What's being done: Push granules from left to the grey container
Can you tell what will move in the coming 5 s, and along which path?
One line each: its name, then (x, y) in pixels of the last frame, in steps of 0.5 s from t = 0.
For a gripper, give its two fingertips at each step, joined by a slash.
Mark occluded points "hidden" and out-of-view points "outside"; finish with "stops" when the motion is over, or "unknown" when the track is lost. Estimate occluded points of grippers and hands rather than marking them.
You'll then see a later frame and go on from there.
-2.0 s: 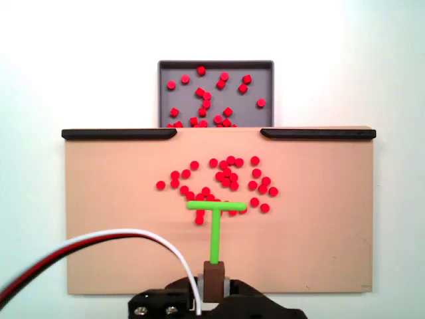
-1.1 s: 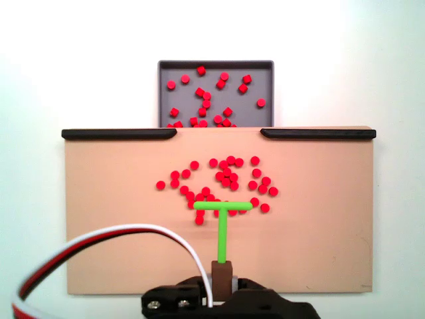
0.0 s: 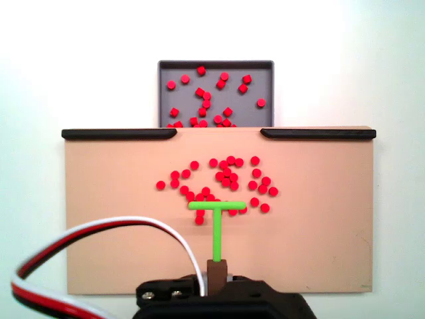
green T-shaped pusher with brown handle: (217, 247) (214, 247) (207, 247) (152, 255) (128, 280) (110, 255) (92, 230) (86, 212) (94, 204) (101, 195) (113, 194)
gripper: (205, 273)/(230, 274) (201, 273)/(227, 274) (194, 273)/(220, 274) (132, 280)/(157, 286) (100, 287)/(116, 308) (82, 256)/(93, 279) (64, 226)/(71, 249) (58, 205)/(62, 229) (68, 197)/(71, 220) (76, 187)/(78, 209) (89, 185)/(90, 207)

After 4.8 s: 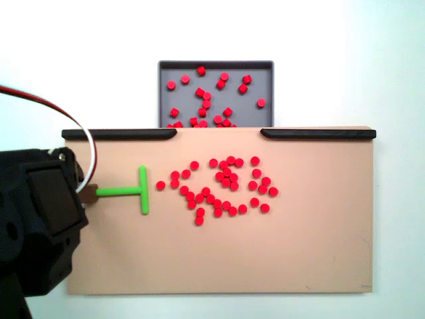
green T-shaped pusher with brown handle: (107, 192) (123, 198) (134, 193) (145, 187) (152, 180) (163, 169) (173, 156) (175, 200) (181, 243) (202, 270) (200, 270)
red granule: (161, 185) (166, 186) (177, 183) (187, 179) (196, 174) (207, 164) (215, 152) stops
red granule: (175, 175) (175, 175) (180, 173) (185, 171) (192, 165) (201, 155) (207, 144) stops
red granule: (175, 183) (175, 183) (185, 183) (196, 182) (204, 179) (209, 178) stops
red granule: (186, 174) (186, 174) (190, 174) (194, 173) (203, 171) (213, 169) stops
red granule: (195, 165) (195, 165) (195, 165) (195, 165) (200, 163) (209, 156) (216, 144) stops
red granule: (184, 190) (184, 190) (186, 189) (190, 187) (198, 185) (203, 184) stops
red granule: (213, 163) (213, 163) (213, 163) (213, 163) (214, 162) (217, 160) (222, 156) stops
gripper: (82, 183)/(84, 205) (98, 188)/(99, 209) (109, 184)/(111, 206) (120, 181)/(124, 202) (127, 178)/(135, 197) (138, 172)/(149, 190) (150, 166)/(165, 181) (155, 219)/(176, 228) (164, 269)/(190, 272) (190, 297)/(216, 296) (187, 297)/(213, 297)

